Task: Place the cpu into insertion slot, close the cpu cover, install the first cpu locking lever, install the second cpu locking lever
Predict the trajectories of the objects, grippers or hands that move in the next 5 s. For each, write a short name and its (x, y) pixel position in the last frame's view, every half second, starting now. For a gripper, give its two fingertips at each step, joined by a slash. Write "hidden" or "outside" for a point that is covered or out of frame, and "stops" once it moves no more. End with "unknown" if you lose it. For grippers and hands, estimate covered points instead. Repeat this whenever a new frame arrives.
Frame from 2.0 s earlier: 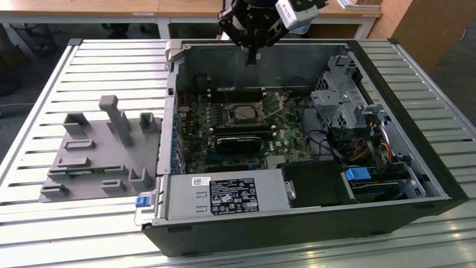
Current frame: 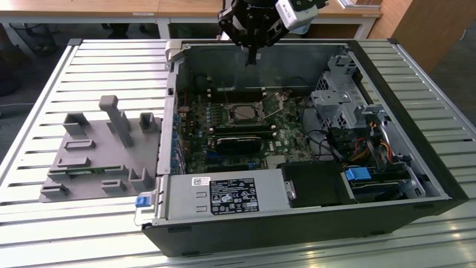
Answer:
gripper: (250, 69)/(250, 69) (250, 69)/(250, 69) (251, 69)/(250, 69) (251, 70)/(251, 70) (252, 71)/(251, 71) (252, 73)/(252, 73) (253, 74)/(253, 74) (254, 76)/(253, 76) stops

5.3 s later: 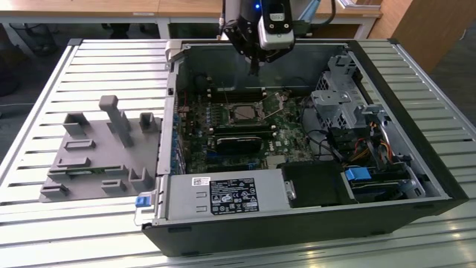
gripper: (254, 79)/(254, 79) (254, 80)/(254, 80) (255, 80)/(255, 80) (259, 80)/(259, 80) (260, 81)/(260, 81) (260, 83)/(260, 82) (261, 83)/(261, 83) (262, 84)/(262, 84) stops

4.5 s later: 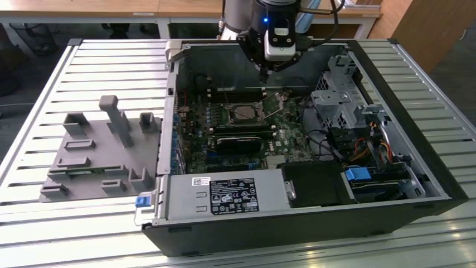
gripper: (263, 85)/(263, 85) (264, 86)/(264, 86) (266, 87)/(266, 86) (267, 87)/(267, 87) (269, 88)/(268, 88) (270, 89)/(270, 89) (271, 89)/(270, 89) (272, 90)/(271, 90) (273, 91)/(273, 91) stops

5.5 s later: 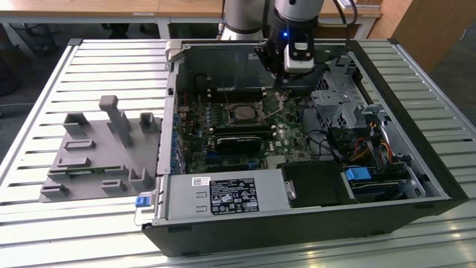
gripper: (278, 92)/(278, 92) (279, 92)/(278, 92) (279, 93)/(278, 93) (279, 93)/(279, 93) (281, 93)/(280, 93) (281, 94)/(281, 94) (282, 96)/(282, 96) (283, 97)/(283, 97) (284, 98)/(284, 98) stops

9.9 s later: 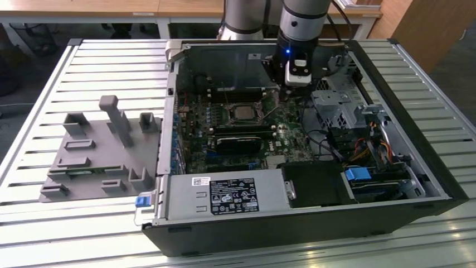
metal cpu socket cover: (269, 104) (267, 104) (265, 103) (263, 103) (261, 103) (260, 103) (259, 102) (258, 102) (256, 102) stops
gripper: (282, 102)/(281, 101) (279, 101)/(278, 101) (275, 101)/(275, 101) (271, 102)/(270, 102) (266, 102)/(266, 102) (263, 102)/(263, 102) (262, 103)/(261, 102) (260, 103)/(260, 103) (260, 103)/(260, 103) (256, 103)/(256, 103) (253, 103)/(253, 103)

